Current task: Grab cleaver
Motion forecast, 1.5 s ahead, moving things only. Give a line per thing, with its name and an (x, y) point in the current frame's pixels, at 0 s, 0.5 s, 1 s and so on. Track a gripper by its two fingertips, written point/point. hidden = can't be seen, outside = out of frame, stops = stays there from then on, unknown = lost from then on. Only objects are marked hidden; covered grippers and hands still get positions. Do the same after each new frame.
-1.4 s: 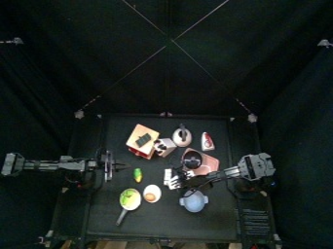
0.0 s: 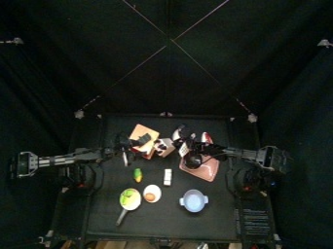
left gripper: (143, 153)/(144, 141) (151, 148)/(148, 137) (155, 147)/(153, 139) (158, 147)/(157, 140)

